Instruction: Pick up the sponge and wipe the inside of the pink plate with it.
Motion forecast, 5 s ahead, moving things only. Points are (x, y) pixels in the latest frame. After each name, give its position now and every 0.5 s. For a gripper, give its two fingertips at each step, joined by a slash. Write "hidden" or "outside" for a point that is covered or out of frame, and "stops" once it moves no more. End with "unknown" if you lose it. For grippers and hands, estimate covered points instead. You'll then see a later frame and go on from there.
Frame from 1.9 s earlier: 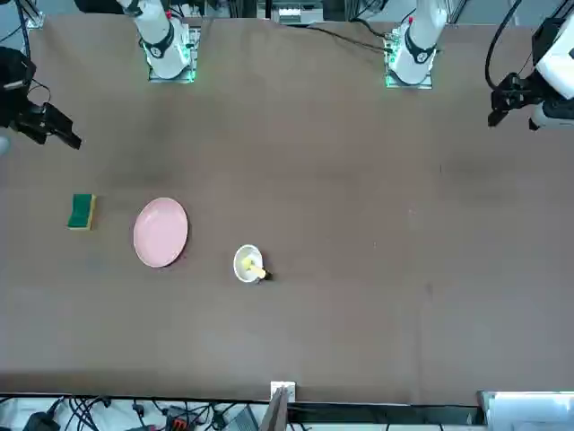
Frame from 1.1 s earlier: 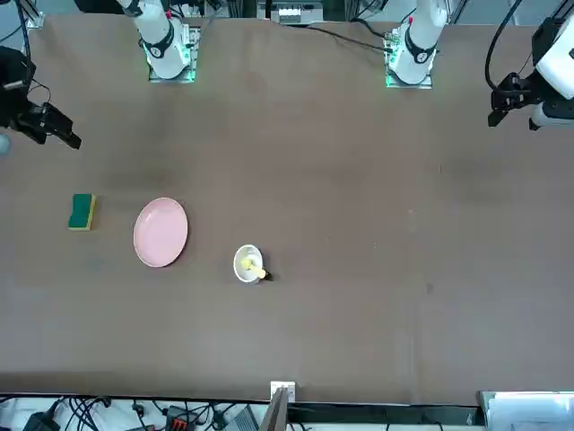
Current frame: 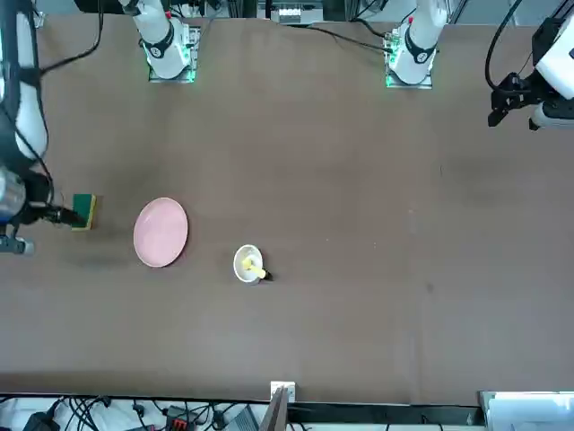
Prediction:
left gripper: (84, 222)/(59, 217) (78, 231)/(56, 224) (74, 231)/(54, 224) (76, 228)/(58, 222) (84, 222)/(67, 216) (91, 215)/(76, 211) (94, 214)/(78, 209) stops

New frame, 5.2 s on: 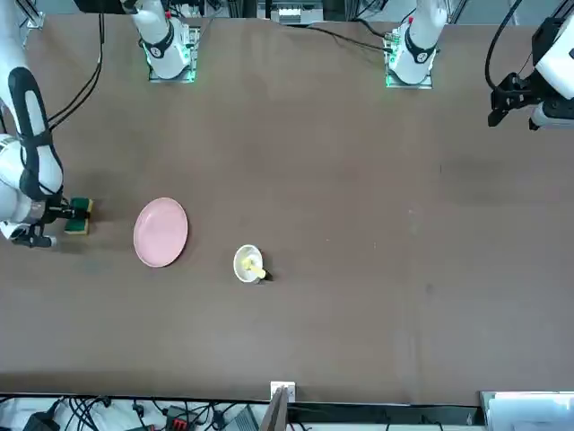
green and yellow sponge: (79, 216) (97, 222) (116, 228) (135, 234) (151, 233) (156, 231) (162, 224) (164, 220) (159, 220) (152, 221) (148, 229)
left gripper: (90, 215)/(80, 214) (109, 222)/(98, 220) (127, 229)/(117, 226) (146, 236)/(135, 233) (162, 237)/(152, 233) (166, 235)/(157, 230) (172, 228)/(163, 224) (174, 224)/(165, 220) (170, 222)/(160, 219) (162, 224)/(152, 220) (159, 231)/(149, 228)

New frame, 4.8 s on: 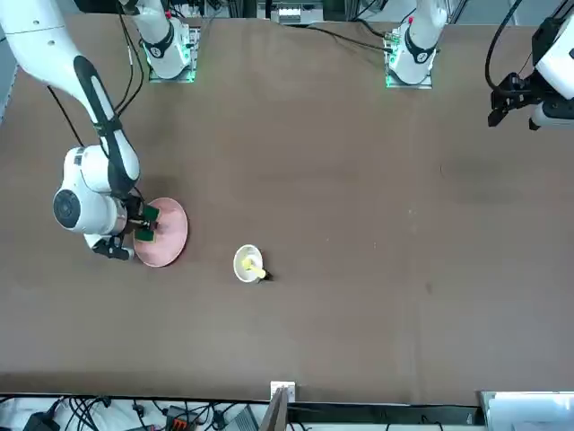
green and yellow sponge: (146, 224) (149, 234) (155, 237) (163, 233) (171, 228) (163, 217) (151, 224) (155, 234) (163, 231) (170, 228) (170, 225)
left gripper: (157, 225)/(147, 223) (161, 237)/(150, 233) (166, 241)/(156, 237) (175, 237)/(165, 232) (183, 233)/(173, 228) (173, 222)/(164, 217) (161, 227)/(152, 224) (166, 238)/(156, 233) (173, 235)/(164, 231) (181, 233)/(171, 228) (181, 230)/(171, 224)

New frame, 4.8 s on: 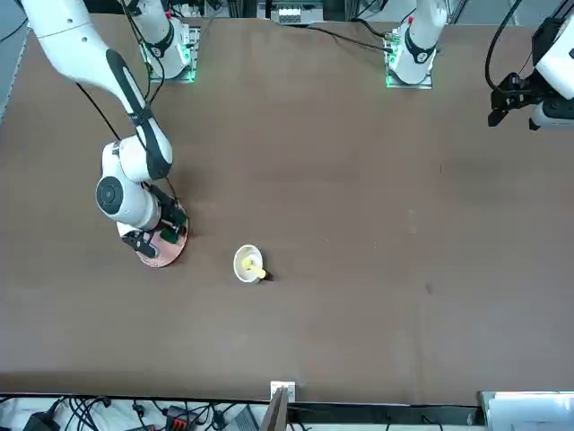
green and yellow sponge: (174, 226) (167, 223) (159, 222) (153, 226) (154, 237) (142, 236) (116, 222) (91, 208) (82, 200) (84, 198) (88, 198)
left gripper: (185, 232)/(175, 226) (178, 228)/(168, 223) (170, 225)/(160, 221) (164, 230)/(154, 225) (165, 240)/(155, 236) (152, 238)/(142, 235) (127, 224)/(117, 221) (102, 210)/(91, 207) (93, 199)/(83, 197) (95, 198)/(82, 194) (96, 200)/(78, 196)

